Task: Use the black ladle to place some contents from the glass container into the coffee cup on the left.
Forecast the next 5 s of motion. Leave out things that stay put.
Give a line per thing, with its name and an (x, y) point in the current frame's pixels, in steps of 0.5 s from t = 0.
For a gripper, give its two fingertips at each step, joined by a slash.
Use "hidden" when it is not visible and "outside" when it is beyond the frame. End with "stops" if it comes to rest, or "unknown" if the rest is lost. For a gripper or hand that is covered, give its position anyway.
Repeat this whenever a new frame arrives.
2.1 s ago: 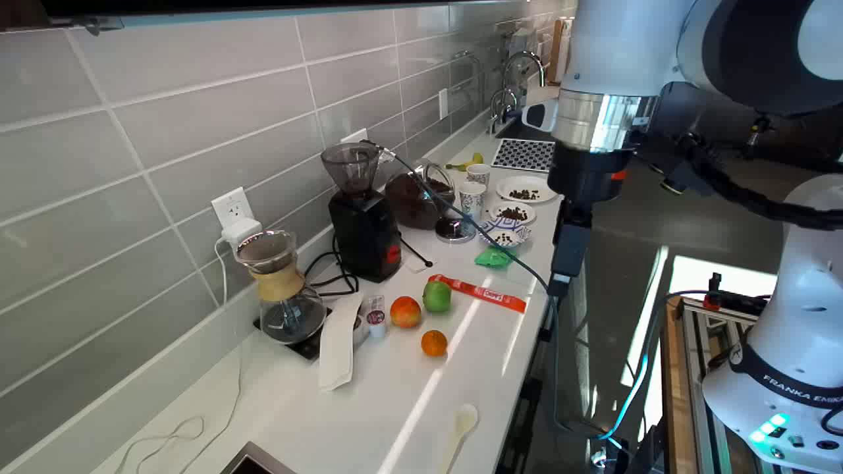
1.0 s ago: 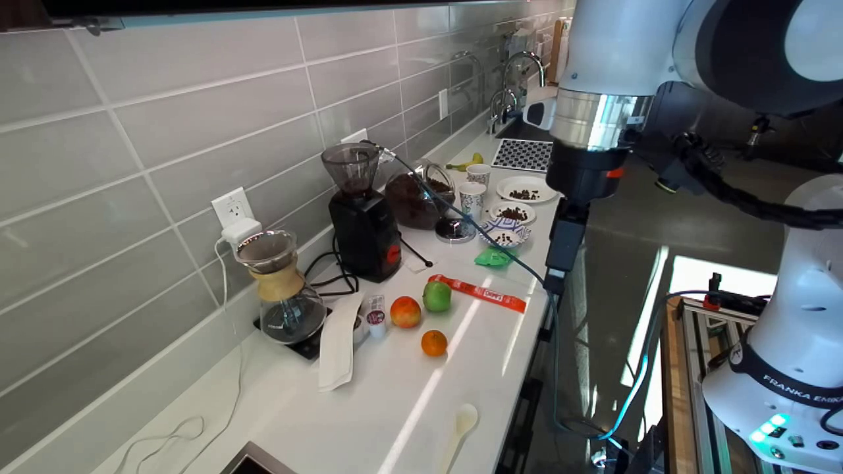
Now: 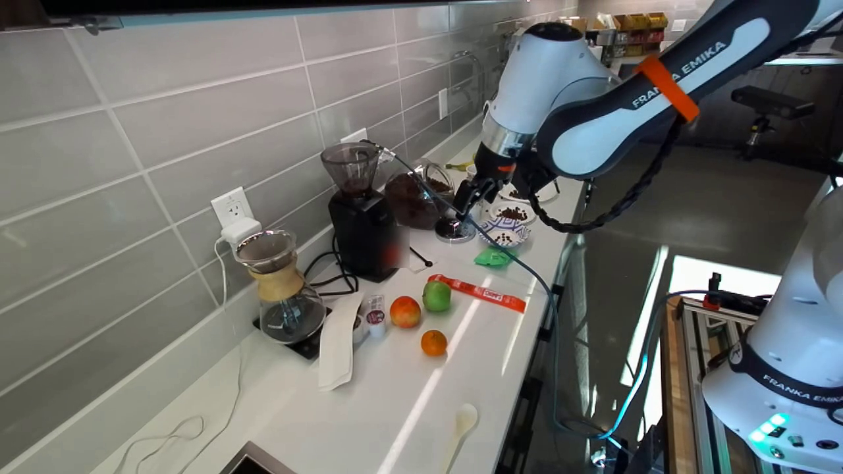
gripper: (486, 201)/(461, 219) (476, 209)/(452, 228) (476, 209)/(452, 227) (466, 218)/(441, 236) (446, 228)/(422, 243) (438, 236)/(415, 249) (430, 238)/(408, 250) (428, 240)/(405, 253) (429, 243)/(408, 259) (425, 249)/(409, 260) (425, 250)/(411, 259)

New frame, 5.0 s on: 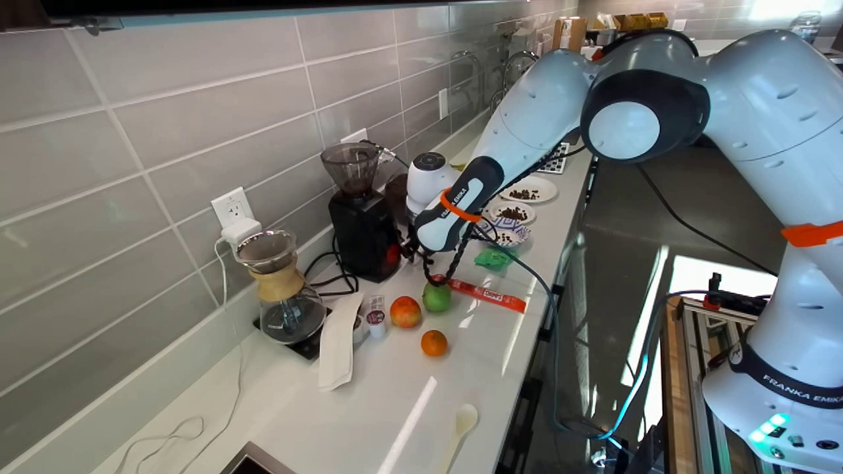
black ladle: (411, 249) (411, 249) (411, 247) (412, 245) (421, 240) (444, 230) (467, 220) (485, 204) (496, 182) (499, 170) (492, 167)
gripper: (425, 250)/(411, 259) (418, 253)/(414, 255) (417, 254)/(415, 255) (416, 252)/(414, 253) (428, 248)/(426, 249) (448, 249)/(445, 251) (472, 241)/(469, 243) (495, 204)/(492, 205) (515, 178)/(512, 179) (513, 178)/(511, 179) (511, 170)/(508, 171)

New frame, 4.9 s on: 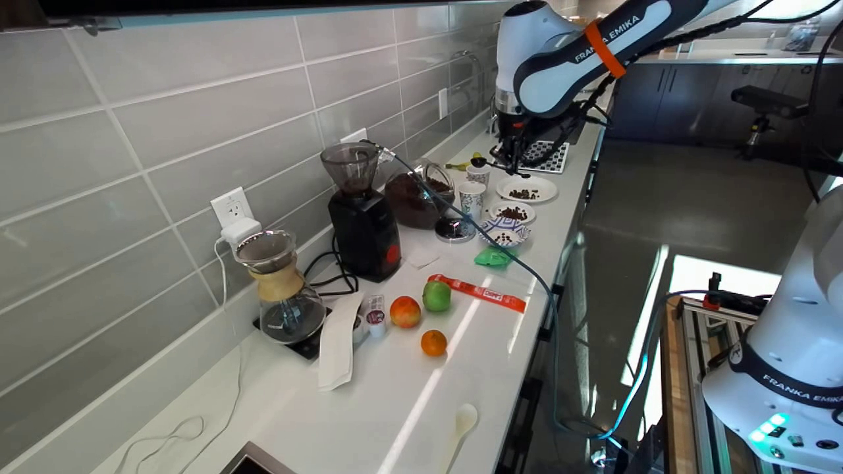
black ladle: (497, 166) (480, 169) (473, 169) (467, 170) (460, 173) (454, 177) (449, 180) (445, 181) (442, 183) stops
gripper: (513, 171)/(511, 173) (500, 171)/(498, 173) (491, 170)/(490, 172) (489, 168)/(488, 170) (475, 171)/(474, 174) (468, 172)/(468, 174) (464, 174)/(464, 177) (459, 167)/(460, 169) (457, 169)/(458, 172) stops

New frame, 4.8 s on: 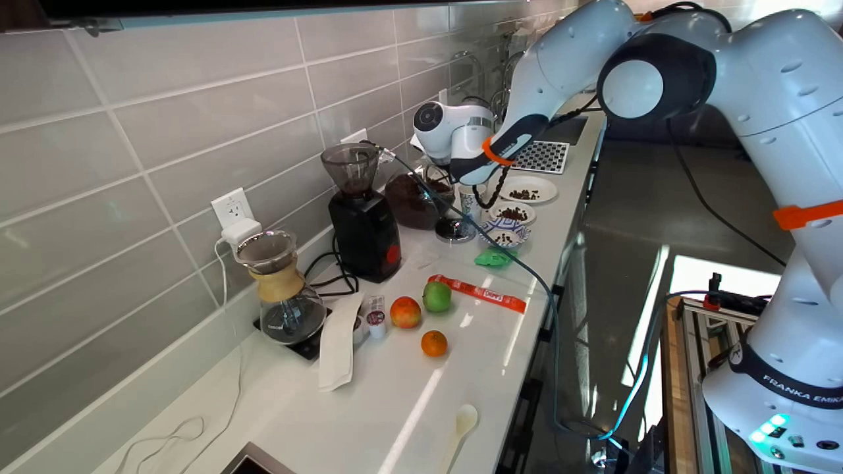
black ladle: (440, 186) (443, 188) (445, 190) (448, 192) (451, 188) (454, 183) (462, 181) (472, 181) (488, 175) (504, 169) (506, 165)
gripper: (454, 171)/(455, 174) (459, 182)/(459, 184) (458, 185)/(458, 188) (456, 190)/(455, 192) (456, 187)/(455, 189) (461, 184)/(459, 186) (470, 187)/(469, 189) (487, 185)/(485, 187) (505, 180)/(502, 182) (523, 176)/(521, 178) (524, 173)/(522, 175)

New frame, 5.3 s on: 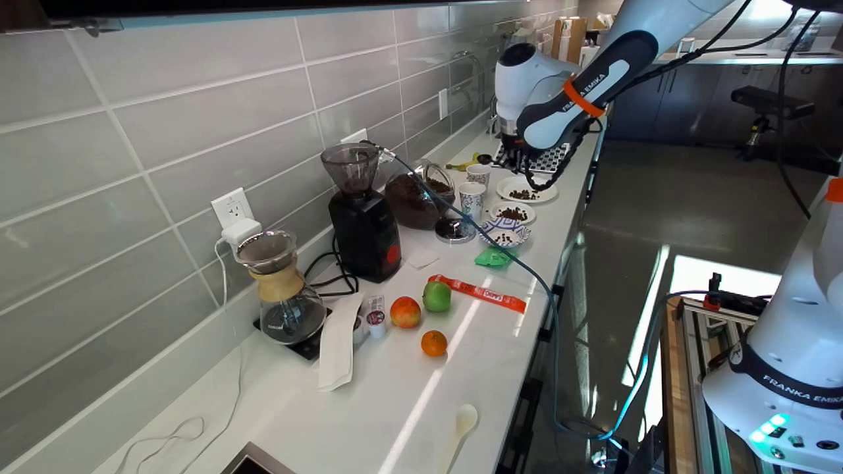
black ladle: (502, 163) (494, 164) (493, 167) (493, 169) (492, 169) (490, 169) (487, 169) (483, 169) (482, 171) hidden hidden
gripper: (517, 169)/(515, 171) (510, 167)/(509, 170) (514, 166)/(513, 169) (514, 168)/(513, 170) (511, 163)/(510, 166) (508, 160)/(508, 163) (505, 158)/(505, 161) (499, 151)/(500, 153) stops

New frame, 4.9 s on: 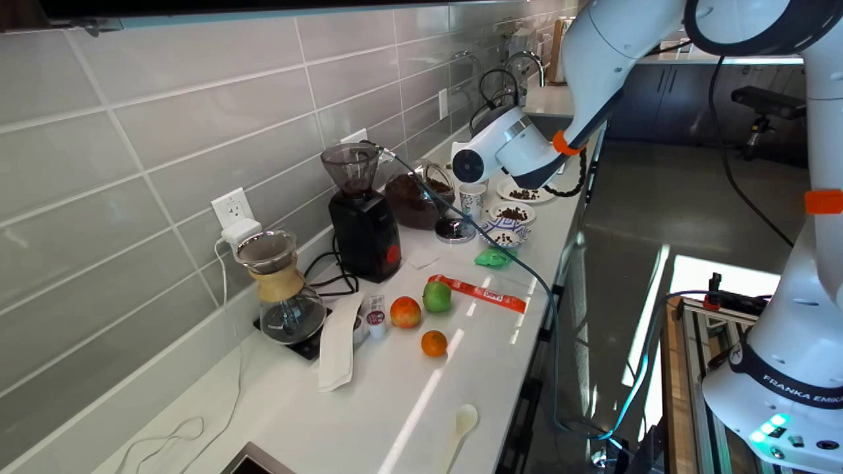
gripper: (500, 148)/(501, 150) (500, 147)/(502, 150) (494, 142)/(495, 144) (490, 135)/(492, 136) (485, 137)/(488, 138) (481, 137)/(484, 137) (487, 131)/(490, 132) (488, 127)/(491, 128) (485, 126)/(488, 126) (494, 113)/(497, 113) (510, 112)/(512, 114)

